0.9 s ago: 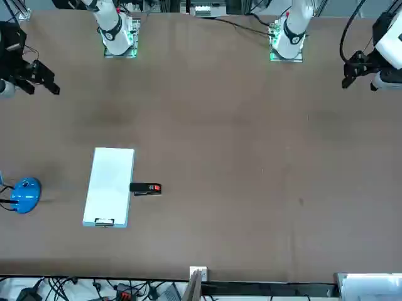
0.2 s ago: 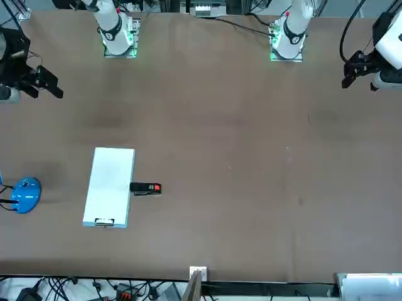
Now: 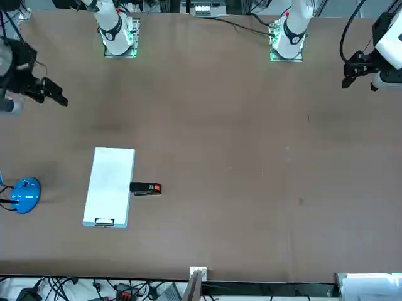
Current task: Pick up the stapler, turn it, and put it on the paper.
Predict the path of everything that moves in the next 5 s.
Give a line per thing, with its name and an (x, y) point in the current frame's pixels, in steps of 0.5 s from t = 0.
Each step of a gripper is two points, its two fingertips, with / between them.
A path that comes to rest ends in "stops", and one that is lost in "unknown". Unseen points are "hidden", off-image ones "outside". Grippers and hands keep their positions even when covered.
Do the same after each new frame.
left gripper: (66, 105)/(41, 102) (80, 138)/(70, 136) (104, 166)/(93, 171) (122, 186)/(113, 193) (131, 191)/(126, 204) (136, 189)/(133, 206) (138, 188)/(135, 204) (140, 187)/(137, 203) (141, 185)/(139, 200) (141, 184)/(140, 196) (139, 183)/(140, 194)

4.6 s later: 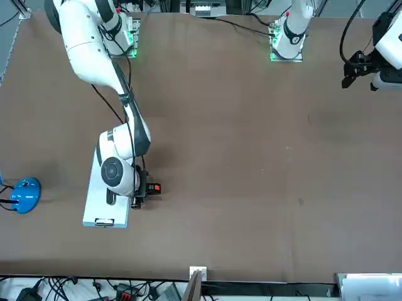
black stapler: (146, 189) (144, 187) (141, 186) (121, 175) (106, 168) (106, 171) (106, 176) (108, 180) stops
left gripper: (141, 184)/(140, 195) (139, 183)/(140, 194) (136, 182)/(139, 193) (121, 176)/(116, 179) (110, 171)/(98, 170) (111, 173)/(99, 173) (110, 178)/(99, 177) (112, 182)/(101, 181) (108, 176)/(101, 179) (102, 166)/(100, 175) (81, 141)/(67, 146)

